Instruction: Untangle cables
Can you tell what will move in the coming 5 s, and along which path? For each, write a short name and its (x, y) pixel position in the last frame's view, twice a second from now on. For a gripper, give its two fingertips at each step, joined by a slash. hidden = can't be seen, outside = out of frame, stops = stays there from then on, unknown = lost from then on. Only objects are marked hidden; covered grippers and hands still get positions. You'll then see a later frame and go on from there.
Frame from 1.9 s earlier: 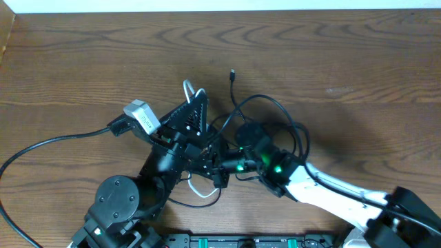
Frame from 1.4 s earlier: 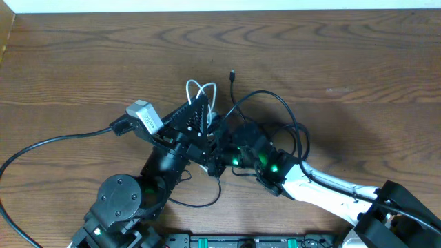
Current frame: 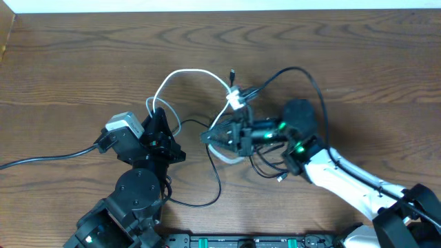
white cable: (194, 110) (186, 117) (206, 128) (226, 139) (231, 147) (233, 152) (233, 151) (235, 147) (235, 148) (239, 147) (256, 126)
robot's left gripper: (159, 110)/(161, 110) (151, 120)/(152, 120) (174, 135)/(175, 134) (206, 149)/(206, 147) (211, 152)/(211, 151) (215, 153)/(215, 152) (215, 152)/(215, 151) (224, 149)/(224, 147) (227, 151)/(227, 150) (224, 163)/(228, 143) (212, 163)/(224, 136)
robot's right gripper: (203, 139)/(203, 139) (216, 148)/(216, 148) (249, 160)/(249, 160) (249, 159)/(249, 159) (243, 163)/(245, 158) (239, 170)/(244, 155) (237, 174)/(244, 151) (231, 178)/(240, 152) (235, 165)/(240, 154) (242, 153)/(242, 153) (263, 131)/(263, 131)

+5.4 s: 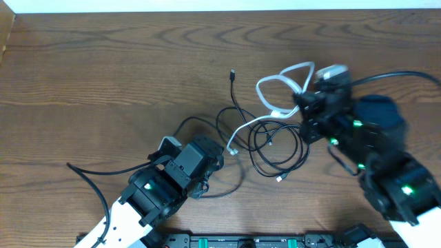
white cable: (277, 100) (253, 90) (236, 77) (270, 46) (264, 55) hidden hidden hidden hidden hidden hidden
tangled black cables: (254, 143) (255, 144) (257, 144) (258, 135) stops
robot's left gripper: (199, 175)/(216, 145) (191, 184)/(209, 154) (185, 191)/(204, 161) stops
robot's right gripper: (297, 93)/(297, 93) (271, 89)/(271, 89) (248, 56)/(248, 56) (283, 33)/(283, 33) (266, 47)/(266, 47) (363, 22)/(363, 22) outside outside outside outside outside

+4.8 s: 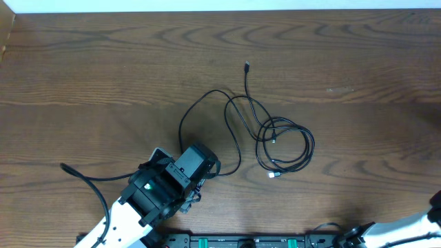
robot's right gripper: outside outside outside outside outside outside outside outside outside (415, 58)/outside (320, 84)/(342, 86)

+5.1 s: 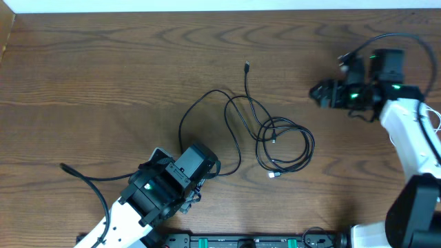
robot's right gripper: (309, 95)/(331, 97) (292, 132)/(317, 131) (310, 140)/(310, 140) (301, 112)/(301, 112) (300, 112)/(300, 112) (290, 109)/(293, 109) (284, 108)/(294, 107) (292, 115)/(317, 115) (299, 139)/(317, 135) (303, 134)/(303, 134) (286, 124)/(286, 124)

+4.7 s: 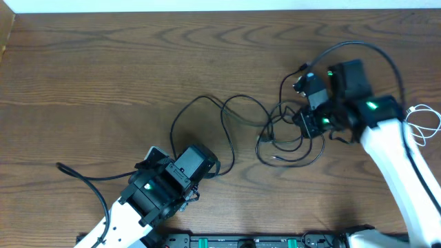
tangled black cables: (258, 129) (249, 129) (250, 126) (250, 124) (256, 124) (262, 125) (267, 128) (268, 128) (268, 127) (267, 124) (256, 117)
robot's left gripper: (180, 188)/(199, 158) (178, 185)/(197, 155) (173, 184)/(192, 154) (190, 163)/(216, 140) (233, 138)/(261, 131) (266, 150)/(283, 137) (270, 131)/(283, 115) (257, 111)/(266, 92) (284, 143)/(293, 133) (280, 112)/(281, 111) (255, 85)/(255, 84)
robot's right gripper: (294, 119)/(294, 119) (282, 119)/(282, 119) (258, 113)/(258, 113) (295, 86)/(295, 86) (289, 86)/(289, 86) (303, 90)/(303, 90) (312, 102)/(312, 102) (317, 100)/(317, 100) (317, 97)/(317, 97) (316, 114)/(319, 114) (289, 123)/(324, 125)

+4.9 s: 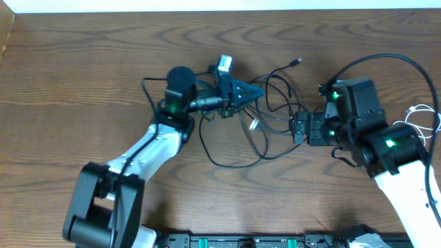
tangled black cables: (260, 119) (239, 110) (230, 110) (222, 110) (221, 111) (223, 111) (223, 112) (220, 114) (229, 119) (243, 117) (250, 118)
robot's left gripper: (261, 90)/(261, 89) (224, 75)/(224, 75) (203, 84)/(203, 84) (192, 80)/(192, 80) (191, 81)/(191, 81) (130, 74)/(130, 74) (131, 86)/(131, 86) (133, 89)/(133, 89) (158, 90)/(158, 91) (203, 93)/(205, 97) (208, 112)/(222, 100)
robot's right gripper: (290, 123)/(326, 124) (288, 116)/(323, 122) (251, 119)/(279, 122) (224, 128)/(250, 125) (239, 127)/(239, 127) (300, 109)/(300, 109) (315, 94)/(315, 94) (288, 94)/(288, 94) (291, 91)/(291, 91) (304, 72)/(304, 72) (317, 73)/(317, 73)

